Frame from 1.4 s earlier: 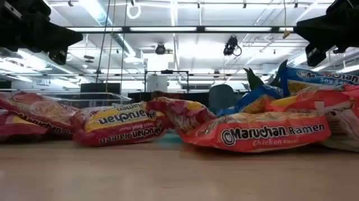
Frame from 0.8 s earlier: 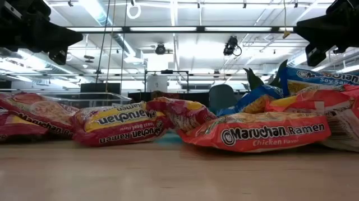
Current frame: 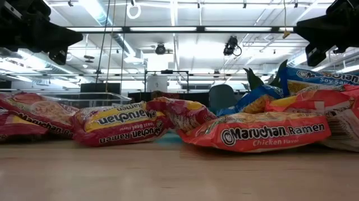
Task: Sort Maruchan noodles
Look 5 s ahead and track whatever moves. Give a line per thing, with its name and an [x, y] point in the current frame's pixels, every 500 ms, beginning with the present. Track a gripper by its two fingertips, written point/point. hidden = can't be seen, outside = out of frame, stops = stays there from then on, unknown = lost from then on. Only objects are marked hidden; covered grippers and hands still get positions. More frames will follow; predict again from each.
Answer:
blue soy sauce ramen packet: [325, 87] [325, 87] [325, 87] [325, 87] [325, 87] [325, 87] [325, 87] [327, 91] [329, 89] [316, 84] [299, 80]
blue soy sauce ramen packet: [255, 106] [255, 106] [255, 106] [255, 106] [255, 106] [255, 106] [255, 106] [255, 106] [255, 106] [254, 110] [254, 115]
robot's right gripper: [296, 26]/[293, 30] [296, 26]/[293, 30] [290, 15]/[288, 19] [285, 33]/[284, 36] [304, 54]/[302, 57] [316, 41]/[306, 46] [293, 55]/[271, 59] [289, 93]/[281, 92] [290, 88]/[289, 88] [272, 44]/[271, 44] [256, 22]/[256, 22]

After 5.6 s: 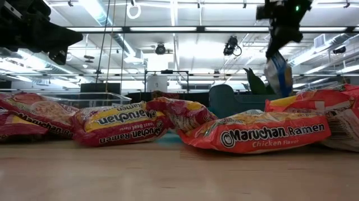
blue soy sauce ramen packet: hidden hidden hidden hidden hidden hidden hidden hidden [305, 62] [252, 47] [248, 84]
robot's right gripper: [267, 58]/[267, 58] [270, 90]/[270, 90] [258, 75]/[256, 76] [295, 75]/[287, 79] [346, 113]/[326, 112] [338, 119]/[317, 114] [337, 125]/[328, 123] [320, 104]/[319, 104] [283, 46]/[283, 46] [243, 31]/[243, 31] [240, 68]/[240, 68]

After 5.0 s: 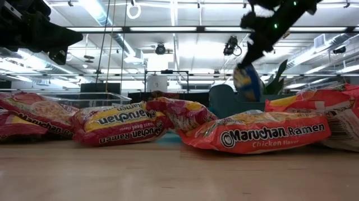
blue soy sauce ramen packet: [248, 84] [265, 95] [272, 99] [279, 102] [282, 104] [282, 107] hidden hidden hidden hidden hidden
robot's right gripper: [240, 68]/[240, 68] [271, 88]/[271, 88] [295, 81]/[295, 79] [276, 85]/[277, 84] [280, 83]/[281, 84] [292, 102]/[290, 102] [287, 101]/[286, 100] [270, 88]/[269, 88] [275, 96]/[263, 95] [241, 112]/[230, 107] [242, 129]/[239, 127]

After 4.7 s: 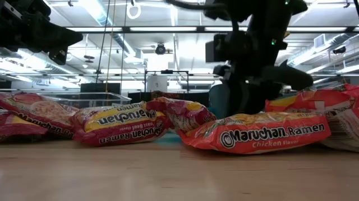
blue soy sauce ramen packet: hidden hidden hidden [256, 48] [237, 72] [249, 92] hidden hidden hidden hidden hidden
robot's right gripper: [242, 127]/[232, 122] [243, 114]/[243, 114] [248, 41]/[248, 41] [246, 20]/[246, 20] [224, 49]/[224, 49] [258, 95]/[258, 95] [270, 81]/[270, 81] [250, 74]/[250, 76] [248, 95]/[245, 94] [237, 97]/[235, 95] [252, 87]/[249, 86]

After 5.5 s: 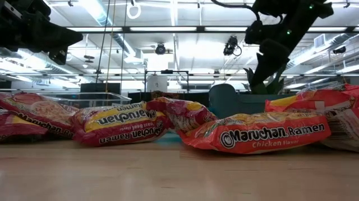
robot's left gripper: [83, 38]/[83, 37] [83, 38]/[83, 37] [84, 39]/[84, 38] [85, 39]/[84, 38] [88, 44]/[88, 43] stops
robot's right gripper: [251, 86]/[252, 86] [229, 78]/[230, 79] [247, 83]/[246, 83] [252, 80]/[252, 81] [245, 69]/[245, 73] [277, 68]/[272, 75] [302, 71]/[293, 82] [325, 54]/[314, 66] [318, 76]/[302, 81] outside/[340, 54] outside/[338, 89]

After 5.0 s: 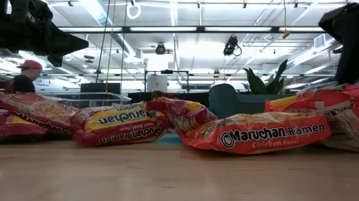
orange chicken ramen packet: [311, 107] [311, 107] [311, 107] [310, 108] [307, 110] [296, 113] [285, 123] [280, 124] hidden hidden hidden
orange chicken ramen packet: [349, 119] [349, 119] [349, 119] [348, 120] [346, 122] [339, 125] [328, 126] [304, 110] [229, 79] [187, 59] [167, 48]
robot's right gripper: outside/[338, 89] outside/[330, 93] outside/[315, 85] outside/[317, 74] outside/[314, 96] [329, 105]/[305, 95] [302, 114]/[295, 110] [279, 85]/[279, 85] [211, 44]/[211, 44] [175, 31]/[175, 31] [160, 14]/[160, 14]

